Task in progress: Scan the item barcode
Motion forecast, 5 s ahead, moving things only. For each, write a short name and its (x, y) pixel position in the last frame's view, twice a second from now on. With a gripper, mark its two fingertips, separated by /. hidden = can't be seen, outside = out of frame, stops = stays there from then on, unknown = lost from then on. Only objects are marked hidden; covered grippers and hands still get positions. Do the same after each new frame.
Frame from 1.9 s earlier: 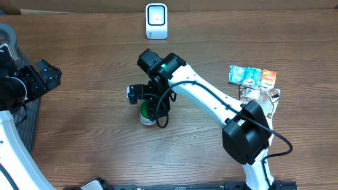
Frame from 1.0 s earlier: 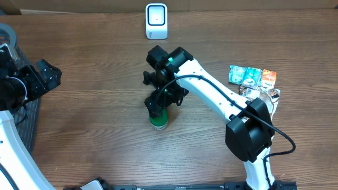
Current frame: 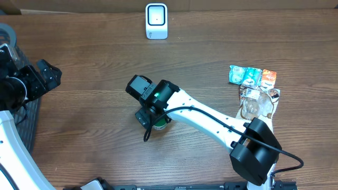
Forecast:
white jar with green lid: (159, 119) (159, 119) (159, 119) (160, 120) (161, 120) (164, 106) (170, 75) (172, 65) (164, 53) (159, 14) (160, 7)
robot's right gripper: (147, 121)/(166, 105) (151, 122)/(166, 108) (150, 122)/(165, 108) (152, 122)/(166, 110) (154, 121)/(164, 112) (154, 106)/(167, 100) (174, 64)/(179, 67) (179, 58)/(182, 62) (162, 57)/(174, 53) (159, 20)/(173, 14) (157, 15)/(167, 7)

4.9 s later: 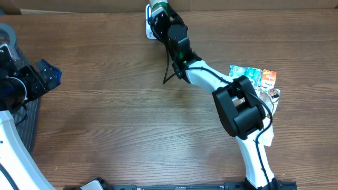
white jar with green lid: (159, 6) (162, 11) (156, 13) (139, 37) (167, 76) (208, 88) (229, 86) (233, 86) stops
robot's right gripper: (157, 14)/(168, 6) (160, 20)/(167, 11) (155, 18)/(162, 9) (125, 45)/(133, 35) (144, 81)/(155, 73) (209, 85)/(222, 83) (227, 87)/(251, 89) (238, 69)/(269, 71) (259, 94)/(296, 91) (261, 84)/(299, 81) (244, 99)/(275, 93)

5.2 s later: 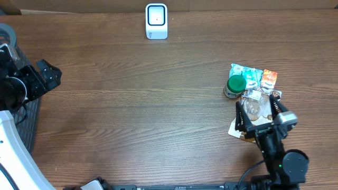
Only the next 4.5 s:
robot's left gripper: (28, 92)/(57, 74) (28, 92)/(57, 74) (28, 92)/(57, 74) (36, 89)/(66, 73) (63, 64)/(101, 64) (90, 97)/(120, 100) (94, 107)/(123, 109) (95, 110)/(123, 112) stops
robot's right gripper: (236, 105)/(266, 98) (229, 112)/(255, 105) stops

